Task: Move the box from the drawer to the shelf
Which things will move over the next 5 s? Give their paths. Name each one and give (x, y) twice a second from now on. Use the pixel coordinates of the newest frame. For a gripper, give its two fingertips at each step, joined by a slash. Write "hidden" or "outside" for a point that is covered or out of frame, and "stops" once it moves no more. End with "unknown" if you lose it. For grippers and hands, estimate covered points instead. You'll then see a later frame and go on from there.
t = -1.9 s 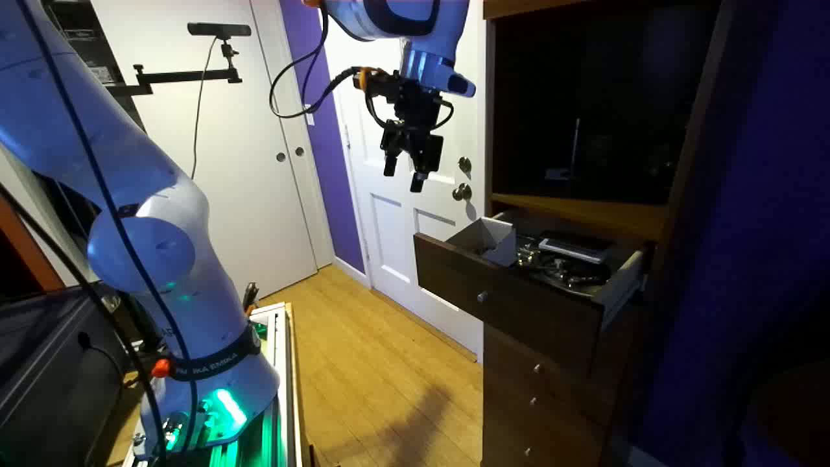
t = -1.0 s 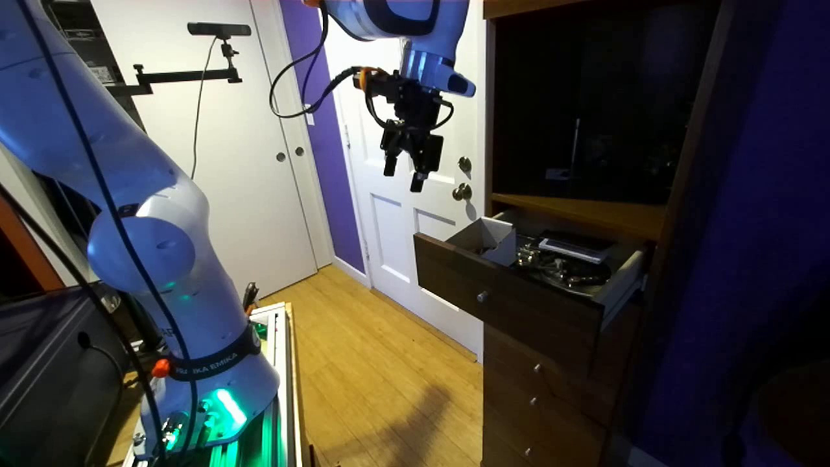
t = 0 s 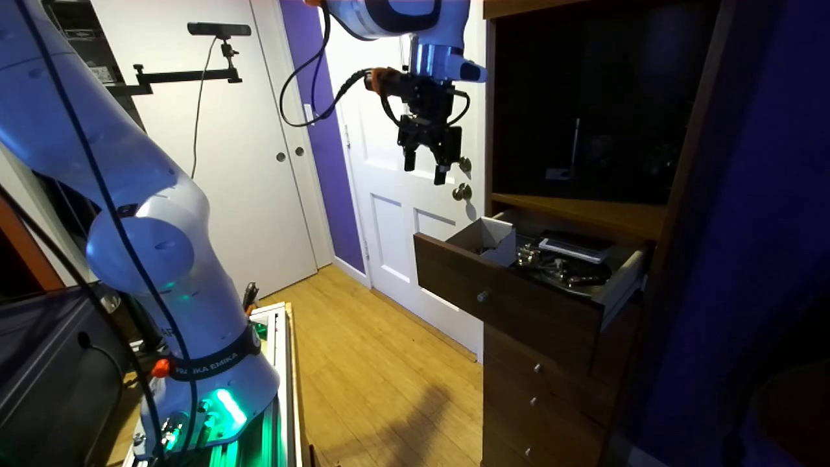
white cardboard box: (479, 250) (479, 250) (479, 250) (479, 250) (479, 250) (479, 250) (479, 250) (479, 250) (480, 251) (479, 249) (482, 226)
gripper: (439, 184)/(411, 172) (453, 176)/(424, 165) (457, 176)/(428, 165) (461, 178)/(430, 169) (477, 195)/(445, 186) (503, 209)/(466, 201) (514, 229)/(474, 220) (522, 243)/(487, 235) (516, 246)/(503, 242) (507, 241)/(506, 241) (513, 215)/(512, 215)

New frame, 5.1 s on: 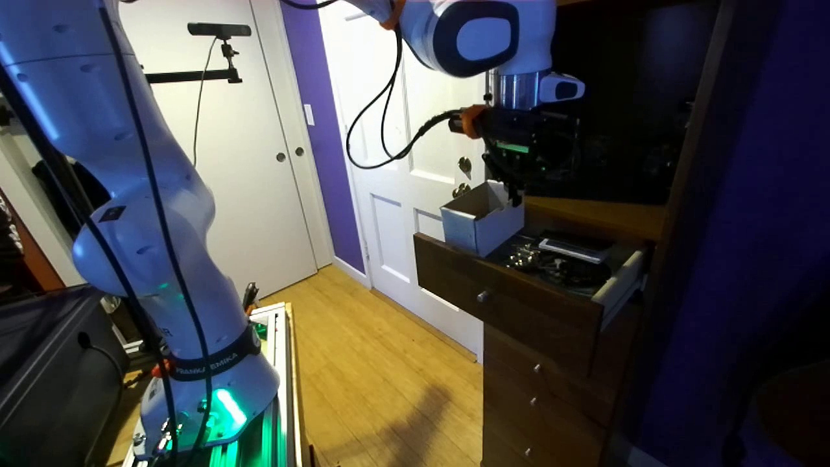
white cardboard box: (482, 219) (489, 183) (489, 184) (510, 180) (537, 177) (555, 176) (573, 175) (585, 175) (587, 179) stops
gripper: (516, 206)/(514, 205) (522, 174)/(521, 173) (522, 176)/(521, 176) (542, 174)/(541, 174) (567, 176)/(567, 175) (585, 168)/(584, 168) (591, 180)/(592, 179) (596, 181)/(598, 177) (587, 183)/(594, 163) (580, 168)/(570, 140) (537, 174)/(518, 146)

